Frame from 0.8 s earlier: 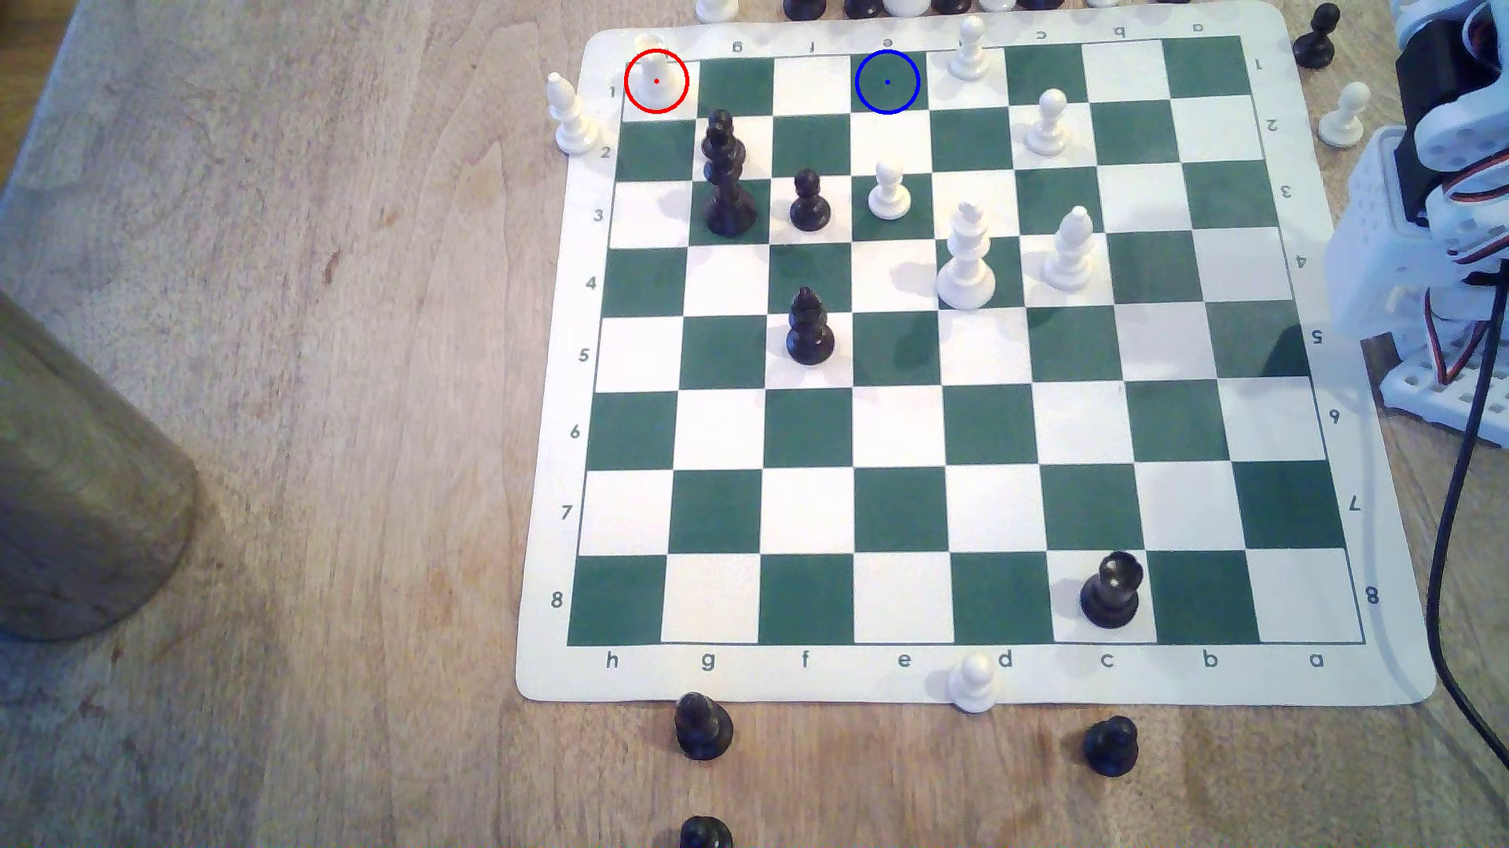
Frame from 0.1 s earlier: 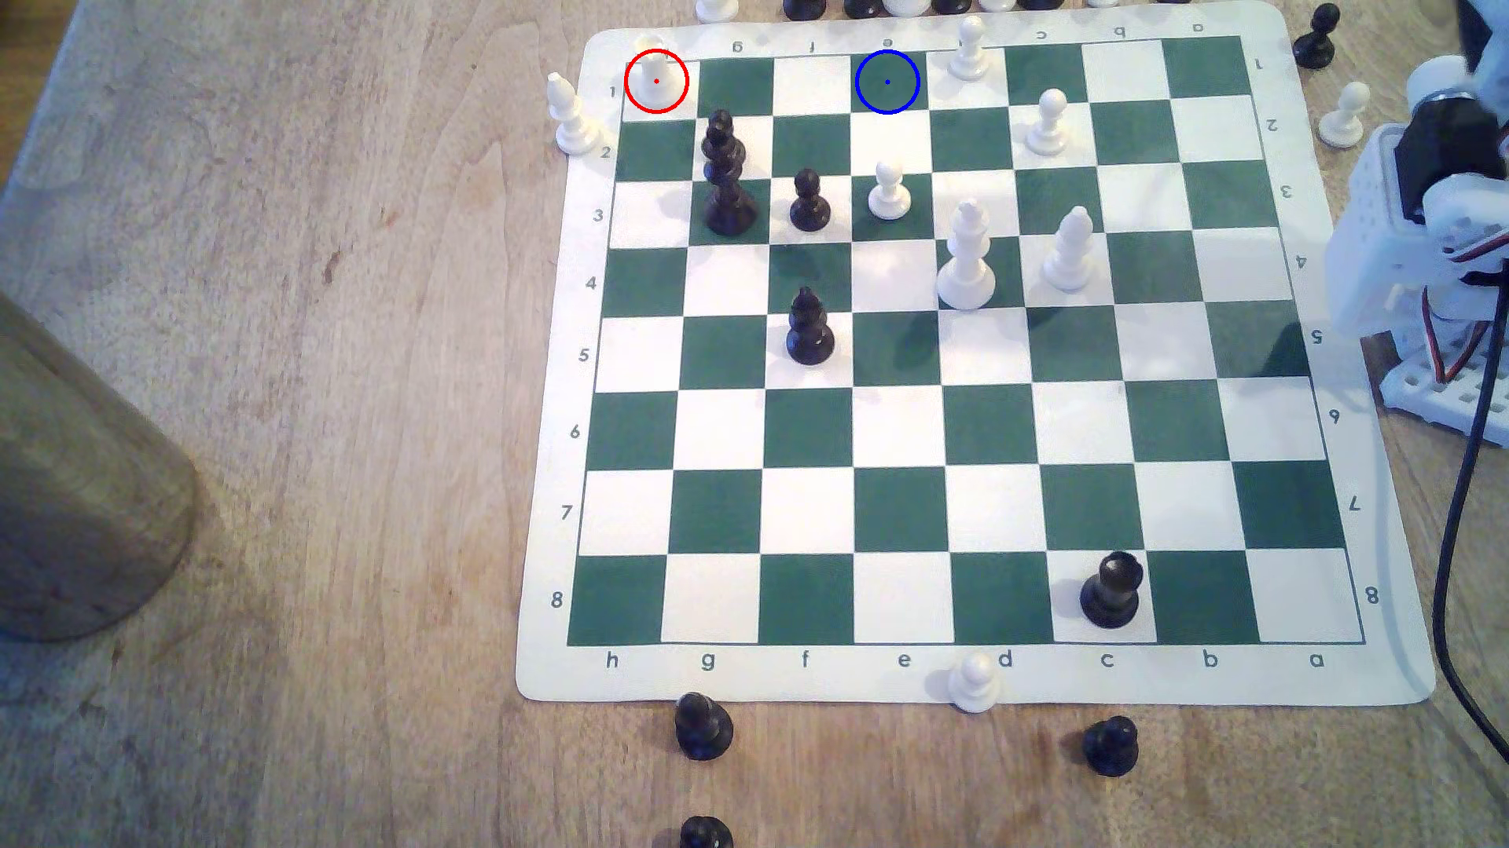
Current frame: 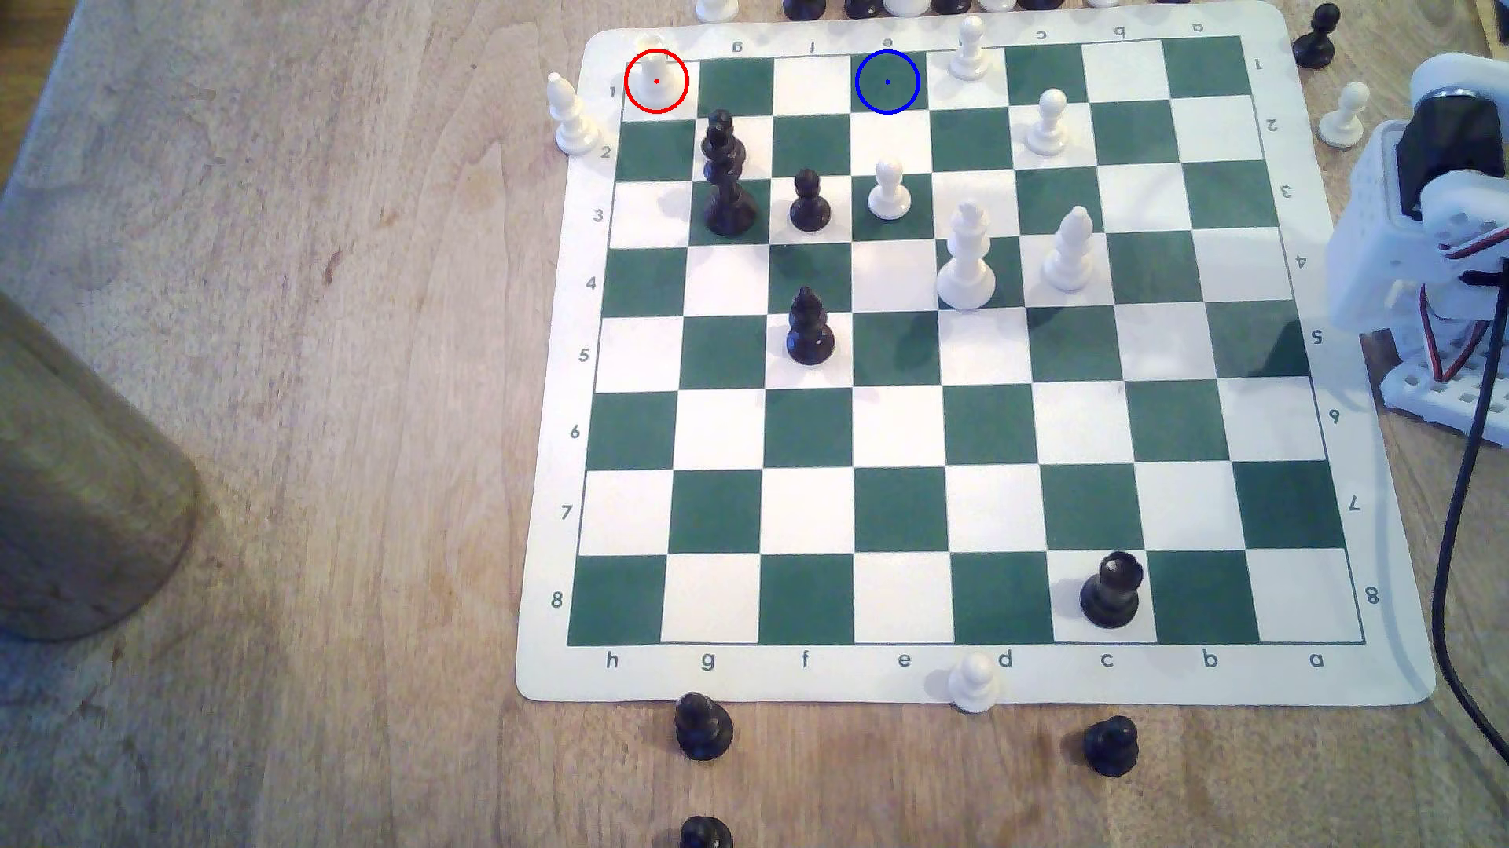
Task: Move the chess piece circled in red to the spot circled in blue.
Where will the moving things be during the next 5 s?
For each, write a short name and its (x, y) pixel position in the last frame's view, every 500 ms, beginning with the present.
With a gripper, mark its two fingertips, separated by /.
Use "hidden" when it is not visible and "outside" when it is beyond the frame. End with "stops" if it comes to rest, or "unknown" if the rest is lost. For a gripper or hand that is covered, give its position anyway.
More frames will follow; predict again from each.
white chess piece: (658, 71) (658, 71) (658, 71) (658, 71) (658, 71) (658, 71) (658, 71) (658, 71) (658, 66) (731, 41) (793, 41)
gripper: outside outside outside outside (679, 28)/(659, 50) (667, 28)/(639, 57) (667, 45)/(640, 74) (659, 45)/(646, 58) (643, 29)/(635, 37) (717, 9)/(710, 19) (851, 8)/(844, 18)

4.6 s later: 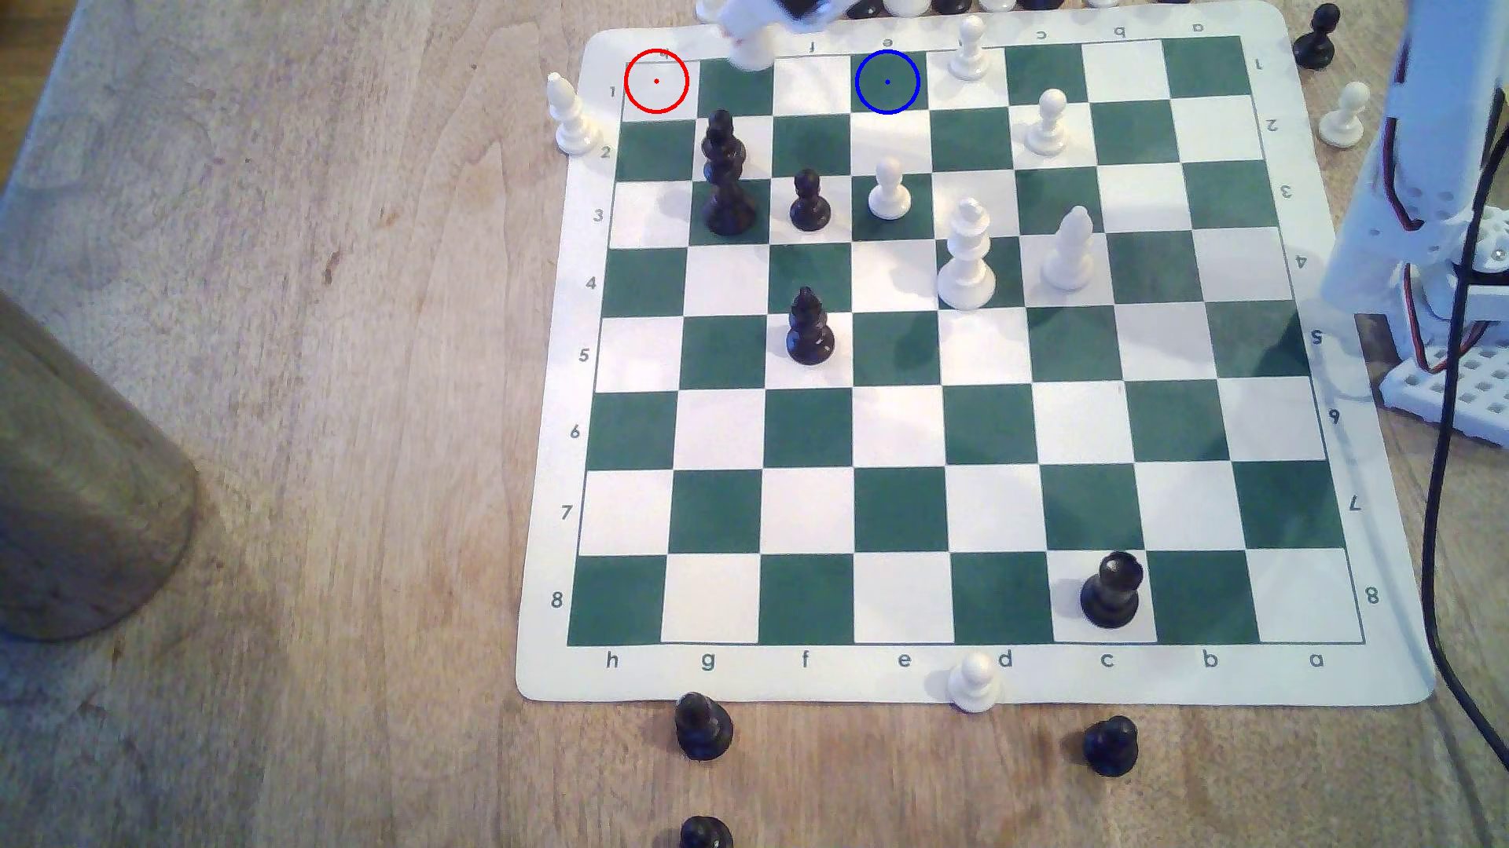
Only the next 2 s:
white chess piece: (750, 35) (804, 43) (859, 50) (891, 56) (891, 59)
gripper: (746, 5)/(738, 15) (869, 10)/(861, 19) (870, 5)/(863, 14) (877, 37)/(870, 47) (872, 20)/(860, 35)

